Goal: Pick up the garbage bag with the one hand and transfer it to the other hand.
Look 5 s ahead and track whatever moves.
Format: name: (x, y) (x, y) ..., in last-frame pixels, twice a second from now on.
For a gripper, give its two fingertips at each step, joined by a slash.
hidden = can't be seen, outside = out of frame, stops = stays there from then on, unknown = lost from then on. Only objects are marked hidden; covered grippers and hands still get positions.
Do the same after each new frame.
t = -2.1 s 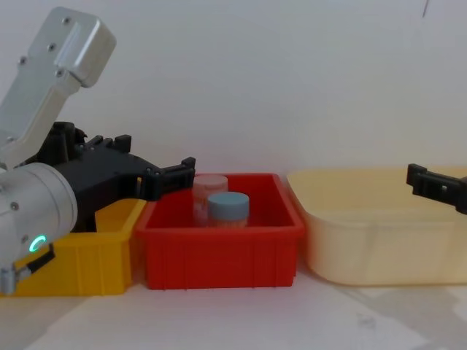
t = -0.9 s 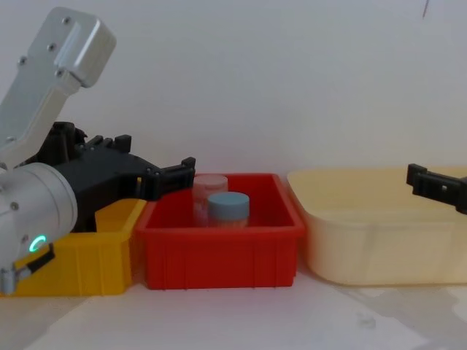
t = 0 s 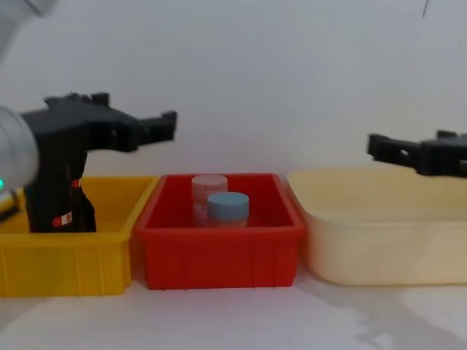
black garbage bag roll: (48, 205) (48, 205) (48, 205) (48, 205) (48, 205) (48, 203) (54, 200) (56, 200) (58, 200) (58, 200) (63, 201)
left gripper: (171, 125)/(103, 104) (71, 85)/(0, 72) (3, 103)/(0, 97) (14, 129)/(0, 126) (59, 155)/(7, 151) (98, 171)/(37, 168) (106, 177)/(50, 175) (108, 184)/(53, 180) (110, 189)/(57, 185) (108, 191)/(58, 186) (104, 190)/(65, 187)
right gripper: (372, 145)/(441, 141) (300, 96)/(349, 93) (228, 72)/(269, 65) (193, 81)/(230, 73) (178, 92)/(214, 84) (171, 112)/(205, 103) (176, 153)/(206, 144) (185, 184)/(212, 174) (196, 204)/(221, 191) (199, 216)/(222, 201) (206, 217)/(220, 205)

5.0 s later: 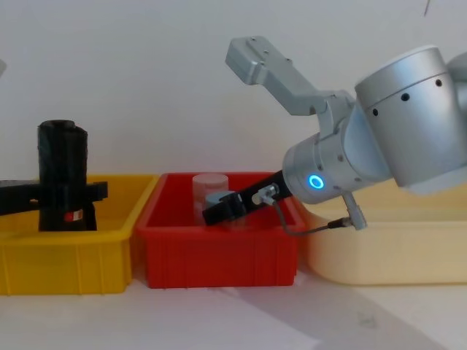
black garbage bag roll: (63, 201) (65, 202) (68, 198) (80, 166) (119, 129) (174, 95) (230, 61) (290, 71) (302, 72) (309, 73) (310, 73)
toothpick jar with blue lid: (226, 229) (226, 229) (226, 224) (231, 178) (275, 141) (344, 117) (414, 93) (431, 225) (396, 230) (375, 233) (375, 233)
left gripper: (104, 190)/(65, 187) (97, 190)/(73, 187) (99, 186)/(75, 184) (112, 154)/(89, 152) (151, 118)/(130, 118) (205, 85)/(187, 87) (259, 52)/(244, 55) (320, 61)/(306, 64) (332, 62)/(319, 65) (340, 62)/(327, 66) (341, 62)/(328, 66)
right gripper: (206, 217)/(220, 205) (206, 217)/(220, 205) (206, 213)/(222, 201) (212, 162)/(228, 153) (256, 123)/(273, 116) (326, 101)/(343, 94) (396, 78)/(413, 72) (422, 123)/(453, 111) (413, 110)/(451, 96) (393, 80)/(440, 72) (359, 23)/(416, 34)

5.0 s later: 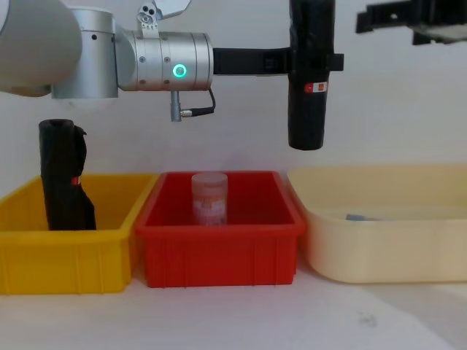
right gripper: (359, 23)/(416, 34) (321, 0)/(377, 4) (299, 0)/(351, 1) (278, 0)/(327, 0) (269, 0)/(312, 0) (269, 3)/(308, 5) (272, 7)/(308, 12) (279, 10)/(304, 13) (284, 12)/(300, 14) stops

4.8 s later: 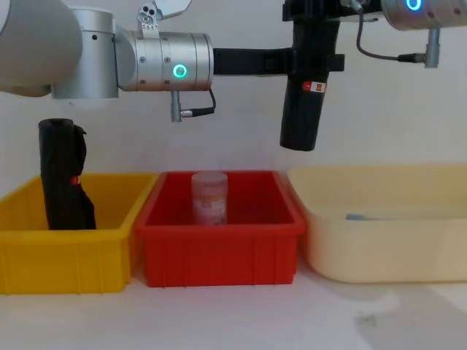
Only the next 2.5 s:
black garbage bag roll: (309, 73) (315, 76) (334, 74) (372, 139) (409, 190) (447, 223)
left gripper: (341, 62)/(328, 66) (349, 61)/(315, 65) stops
right gripper: (285, 12)/(300, 14) (285, 12)/(301, 15) (304, 13)/(320, 15) (337, 15)/(358, 14) (359, 16)/(383, 13) (363, 16)/(389, 14)

